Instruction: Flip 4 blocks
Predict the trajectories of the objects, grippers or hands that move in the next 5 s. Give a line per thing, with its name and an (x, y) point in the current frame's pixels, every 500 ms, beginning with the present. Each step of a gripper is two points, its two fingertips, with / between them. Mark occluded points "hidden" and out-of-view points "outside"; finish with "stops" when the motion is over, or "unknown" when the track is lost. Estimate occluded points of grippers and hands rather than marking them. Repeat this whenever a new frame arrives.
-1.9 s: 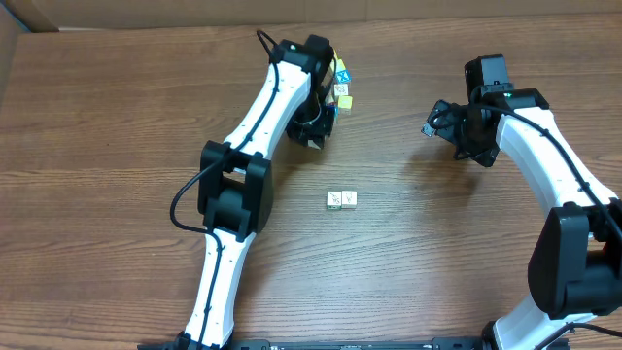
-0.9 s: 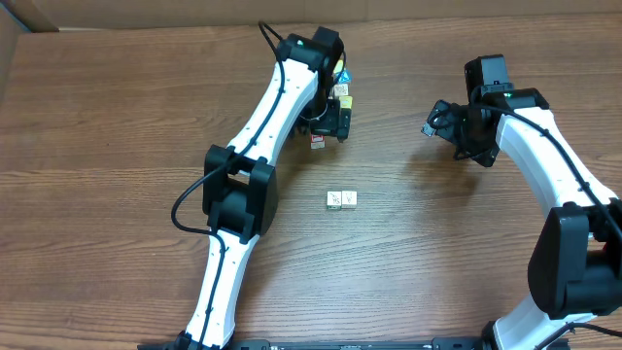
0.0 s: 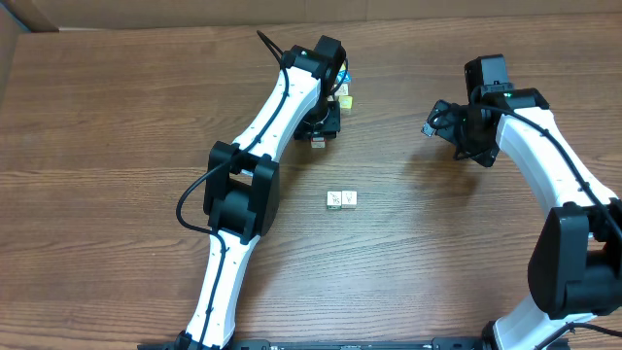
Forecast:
red letter I block: (318, 139) (318, 139) (316, 139) (315, 139) (315, 139) (315, 139) (315, 139) (315, 139) (314, 140) (308, 140) (299, 150)
robot's left gripper: (311, 139)/(327, 138) (310, 139)/(324, 138) (314, 143)/(319, 142) (306, 143)/(326, 143) (310, 133)/(326, 133) (310, 138)/(325, 138) (311, 139)/(324, 140) (310, 140)/(323, 140) (314, 139)/(317, 139) (307, 140)/(310, 140) (299, 149)/(303, 150)

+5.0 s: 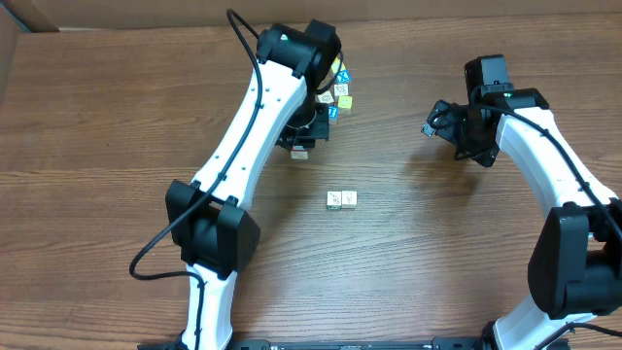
red letter I block: (299, 150) (305, 180) hidden hidden hidden (303, 202) (307, 202) (315, 201) (322, 200) stops
robot's left gripper: (299, 149)/(303, 150) (301, 182)/(304, 182) (307, 200)/(310, 200) (303, 205)/(315, 205) (292, 197)/(312, 195) (285, 202)/(285, 202) (295, 203)/(295, 203) (302, 200)/(302, 200) (310, 199)/(311, 199) (299, 182)/(304, 182) (281, 125)/(318, 120)

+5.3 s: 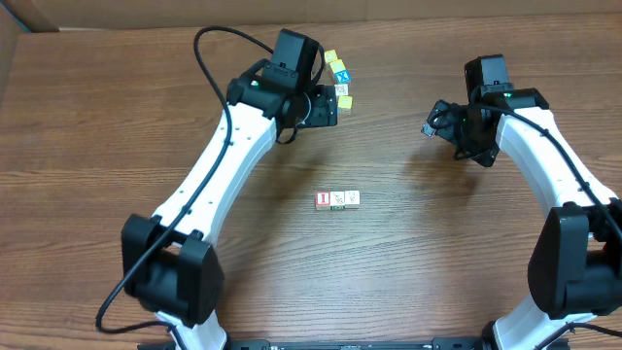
robot's left gripper: (296, 113)/(331, 109) (318, 114)/(346, 115) (324, 116)/(344, 117) (326, 116)/(337, 116) (326, 112)/(342, 113) (323, 114)/(340, 115) (327, 111)/(341, 112) (325, 118)/(338, 118) (326, 116)/(337, 117) (322, 125)/(331, 126) (297, 143)/(309, 144)

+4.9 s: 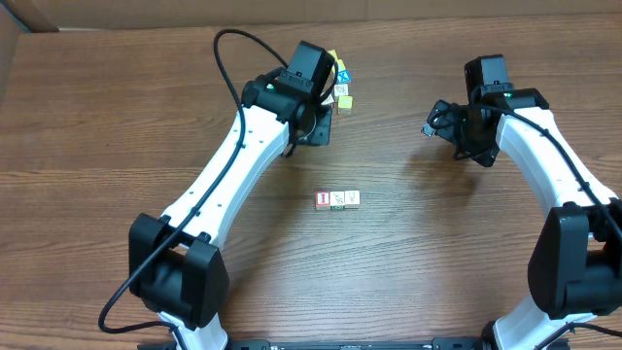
white block with blue letter face: hidden hidden (273, 199) (273, 199) (284, 199) (296, 199) (306, 199) stops
robot's left gripper: (301, 134)/(311, 135) (290, 157)/(310, 158) (249, 177)/(249, 177) (256, 204)/(256, 204) (272, 203)/(272, 203) (287, 203)/(287, 203) (293, 204)/(293, 204) (297, 203)/(297, 203) (301, 171)/(301, 171) (308, 180)/(308, 180) (304, 183)/(304, 183)

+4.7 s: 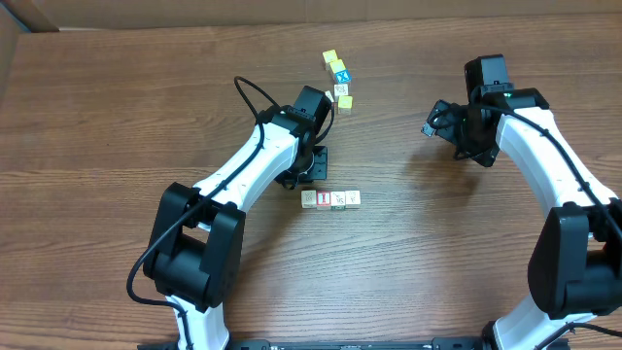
robot's left gripper: (306, 178)/(306, 178) (304, 184)/(304, 184) (308, 188)/(308, 188) (308, 186)/(308, 186) (290, 183)/(290, 183) (292, 200)/(292, 200) (298, 201)/(298, 201) (292, 200)/(292, 200) (288, 180)/(288, 180) (289, 192)/(289, 192) (280, 202)/(281, 202)

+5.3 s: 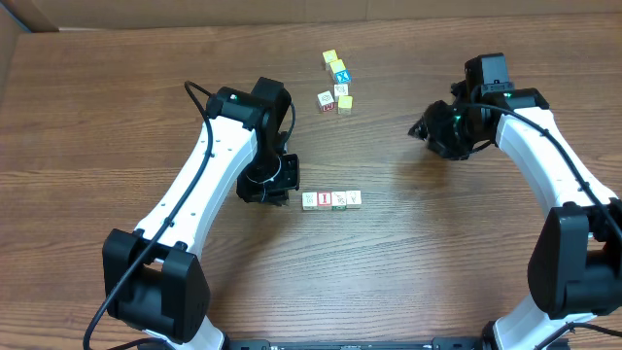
robot's left gripper: (284, 204)/(284, 204) (286, 198)/(286, 198) (283, 189)/(289, 188) (276, 185)/(277, 185) (280, 191)/(280, 191) (282, 200)/(282, 200) (286, 201)/(287, 200) (293, 202)/(293, 202) stops
robot's right gripper: (410, 134)/(424, 144) (419, 152)/(419, 152) (404, 174)/(404, 174) (398, 180)/(398, 180) (378, 189)/(378, 189) (373, 196)/(373, 196) (373, 195)/(373, 195) (374, 195)/(374, 195) (374, 195)/(374, 195) (374, 195)/(374, 195) (368, 196)/(368, 196)

